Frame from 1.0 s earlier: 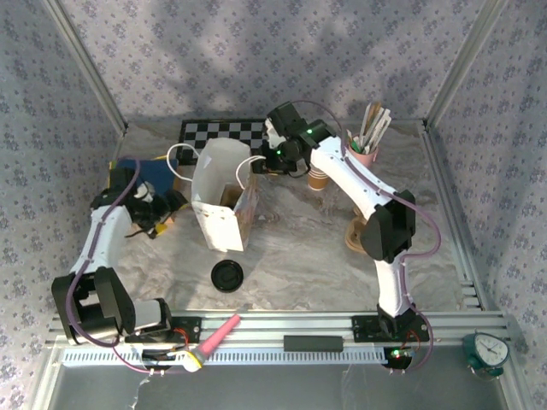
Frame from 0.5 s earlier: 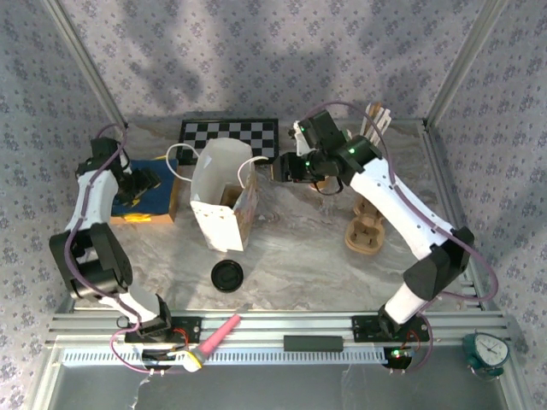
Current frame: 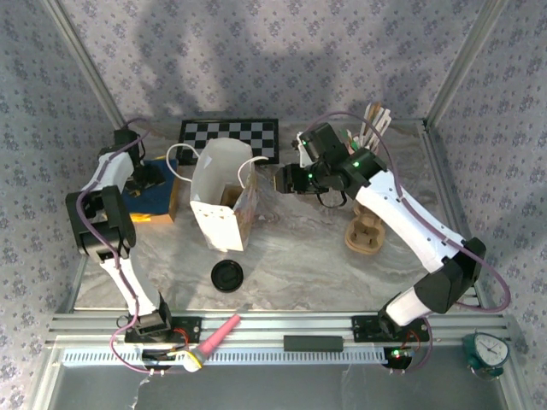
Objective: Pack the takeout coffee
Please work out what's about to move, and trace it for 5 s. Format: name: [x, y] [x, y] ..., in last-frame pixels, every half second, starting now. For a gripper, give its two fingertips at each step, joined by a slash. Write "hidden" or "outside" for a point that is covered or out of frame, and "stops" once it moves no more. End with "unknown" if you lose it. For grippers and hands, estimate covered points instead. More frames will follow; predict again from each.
blue napkin: [142, 186] [142, 187] [139, 184] [143, 150] [177, 126] [213, 141] [221, 164] [221, 173] [221, 182] [221, 190] [222, 186]
robot's left gripper: [140, 193]/[158, 184] [147, 194]/[152, 192] [139, 183]/[139, 183] [136, 152]/[136, 152] [182, 123]/[182, 123] [203, 154]/[204, 154] [213, 164]/[213, 164] [217, 176]/[218, 176] [218, 183]/[218, 182] [214, 185]/[233, 181] [184, 160]/[217, 149]
robot's right gripper: [279, 184]/[295, 184] [282, 186]/[298, 187] [282, 185]/[298, 185] [283, 180]/[305, 180] [284, 186]/[315, 185] [282, 192]/[314, 189] [279, 194]/[312, 190] [279, 194]/[312, 190] [279, 193]/[312, 189] [282, 190]/[315, 187] [296, 180]/[329, 181]

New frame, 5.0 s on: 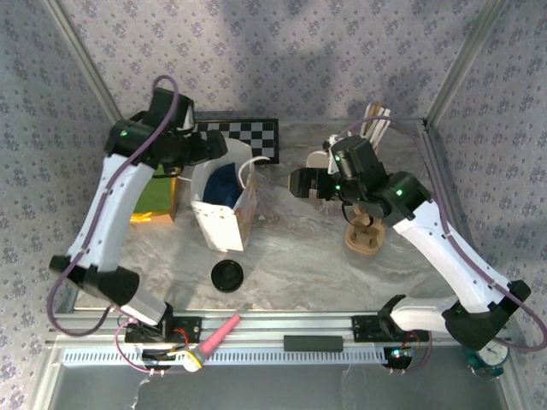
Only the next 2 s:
robot's left gripper: [185, 161]/[218, 149] [116, 198]/[149, 177] [127, 233]/[156, 218] [138, 207]/[167, 197] [149, 201]/[178, 196]
robot's right gripper: [295, 180]/[328, 181] [357, 182]/[390, 192] [388, 207]/[420, 216] [385, 197]/[415, 204] [369, 195]/[398, 199]

